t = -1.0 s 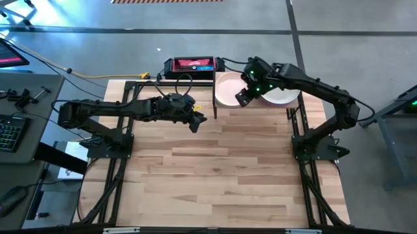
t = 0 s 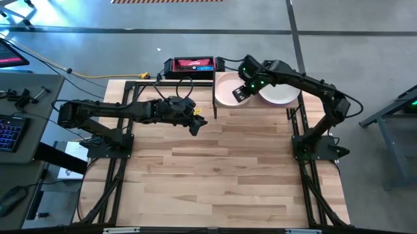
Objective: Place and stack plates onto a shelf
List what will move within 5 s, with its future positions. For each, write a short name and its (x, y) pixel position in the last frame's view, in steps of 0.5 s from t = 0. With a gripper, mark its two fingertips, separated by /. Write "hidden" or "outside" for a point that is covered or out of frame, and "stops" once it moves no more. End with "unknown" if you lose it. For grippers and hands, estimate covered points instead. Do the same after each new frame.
robot's left gripper: (205, 119)/(207, 123) (205, 119)/(207, 122) (205, 119)/(207, 122) (205, 120)/(207, 123) (203, 115)/(205, 119) (174, 99)/(176, 105) (165, 110)/(166, 116) (168, 129)/(168, 135) (170, 133)/(169, 139) (170, 133)/(170, 139) (169, 130)/(170, 135)
robot's right gripper: (241, 95)/(244, 93) (240, 94)/(243, 93) (246, 92)/(248, 91) (246, 91)/(248, 90) (240, 85)/(242, 83) (252, 93)/(254, 90) (261, 108)/(262, 106) (256, 128)/(256, 125) (254, 137)/(253, 135) (253, 140)/(253, 137) (253, 143)/(253, 140)

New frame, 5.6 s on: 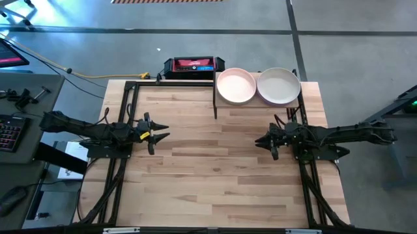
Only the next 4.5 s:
robot's left gripper: (169, 128)/(170, 134) (169, 128)/(170, 134) (167, 120)/(168, 126) (161, 112)/(163, 117) stops
robot's right gripper: (255, 145)/(255, 142) (256, 146)/(256, 143) (259, 139)/(258, 137) (262, 137)/(261, 134) stops

